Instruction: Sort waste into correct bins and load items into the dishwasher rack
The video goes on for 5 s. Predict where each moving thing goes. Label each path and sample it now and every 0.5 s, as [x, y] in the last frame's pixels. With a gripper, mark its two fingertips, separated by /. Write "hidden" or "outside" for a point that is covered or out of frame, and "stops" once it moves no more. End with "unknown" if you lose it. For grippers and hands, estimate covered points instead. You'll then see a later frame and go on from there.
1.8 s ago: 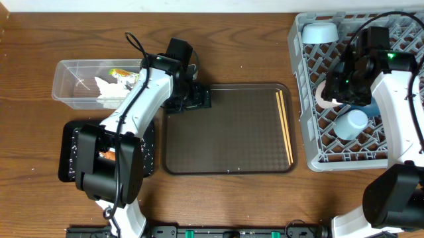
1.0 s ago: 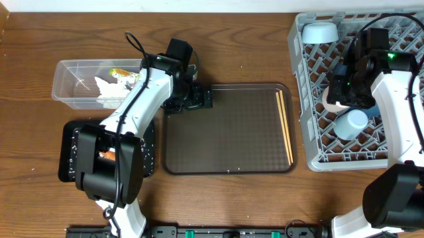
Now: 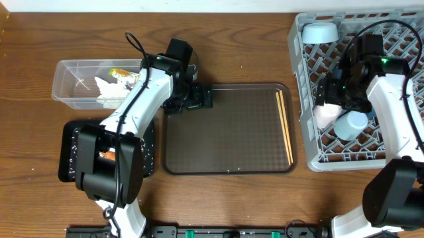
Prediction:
robot's left gripper: [182, 110]/[211, 106] [182, 110]/[211, 106] [174, 78]/[205, 73] [143, 62]/[180, 59] stops
robot's right gripper: [317, 100]/[349, 106] [317, 86]/[351, 93] [281, 92]/[304, 93] [257, 118]/[279, 114] [257, 131]/[278, 126] [260, 130]/[280, 125] [263, 129]/[285, 124] [263, 126]/[284, 122] [263, 127]/[284, 123] [258, 123]/[281, 120] [250, 127]/[275, 121]

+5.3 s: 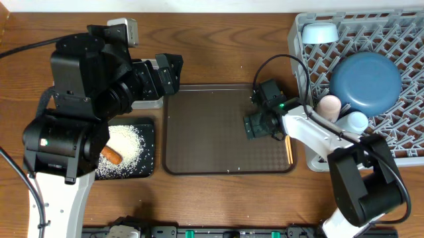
wooden chopstick: [284, 128] [284, 128] [282, 128] [280, 128] [277, 129] [274, 129] [271, 130] [265, 117] [297, 89] [320, 85] [323, 79]
robot's right gripper: [249, 130]/[273, 124] [260, 128]/[286, 123] [260, 135]/[286, 130] [259, 132]/[284, 129] [263, 132]/[279, 129] [268, 132]/[274, 131] [271, 132]/[271, 132] [264, 117]/[264, 117] [299, 92]/[299, 92] [320, 91]/[320, 91] [321, 82]/[321, 82]

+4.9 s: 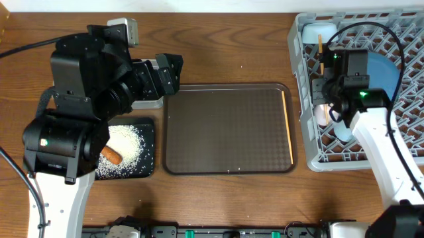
wooden chopstick: [323, 79] [319, 77] [313, 75] [310, 74] hidden hidden [310, 74] [310, 74] hidden [310, 74] [310, 74]
wooden chopstick: [287, 127] [287, 127] [287, 127] [287, 127] [286, 127] [283, 129] [279, 130] [273, 129] [291, 97] [321, 83] [324, 83]
robot's right gripper: [322, 83]/[322, 83] [317, 82]/[317, 82] [307, 81]/[326, 79] [301, 83]/[320, 82] [269, 110]/[284, 108] [269, 123]/[287, 121] [275, 121]/[277, 120] [271, 120]/[271, 120] [299, 82]/[299, 82] [327, 72]/[327, 72] [324, 73]/[324, 73]

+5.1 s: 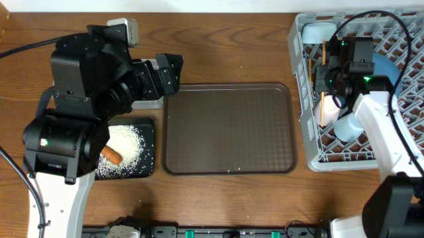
robot's right gripper: [323, 74]/[323, 74] [314, 72]/[330, 72] [308, 66]/[344, 63] [309, 67]/[345, 65] [309, 69]/[345, 67] [321, 67]/[363, 63] [364, 114]/outside [345, 153]/[398, 149] [329, 131]/[372, 129] [318, 129]/[356, 126] [309, 136]/[345, 133]

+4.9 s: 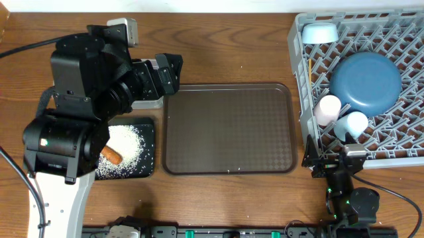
robot's left gripper: [141, 63]/[179, 60] [141, 63]/[179, 60] [141, 63]/[179, 60] [141, 63]/[179, 60] [141, 63]/[179, 60] [141, 63]/[179, 60] [139, 66]/[178, 63] [103, 144]/[143, 141] [115, 145]/[147, 140] [125, 136]/[153, 131] [117, 137]/[150, 134]

